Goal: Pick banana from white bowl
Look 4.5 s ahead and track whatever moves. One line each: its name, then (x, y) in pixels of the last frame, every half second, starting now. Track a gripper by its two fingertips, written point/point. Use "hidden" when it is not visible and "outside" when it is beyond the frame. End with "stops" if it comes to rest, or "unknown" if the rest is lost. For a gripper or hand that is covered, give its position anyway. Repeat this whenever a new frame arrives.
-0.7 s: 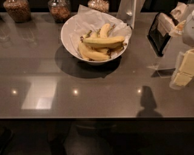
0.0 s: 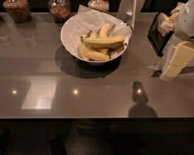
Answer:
yellow banana: (104, 42) (104, 42) (104, 42) (104, 42) (104, 42) (104, 42) (104, 42) (104, 41) (106, 38) (107, 37)
robot gripper: (165, 79)/(162, 27) (147, 67)/(144, 20) (129, 55)/(126, 13) (119, 53)/(116, 18) (113, 54)/(110, 22) (111, 55)/(108, 28) (109, 52)/(107, 34) (108, 48)/(108, 36) (110, 46)/(109, 34) (112, 44)/(110, 32)

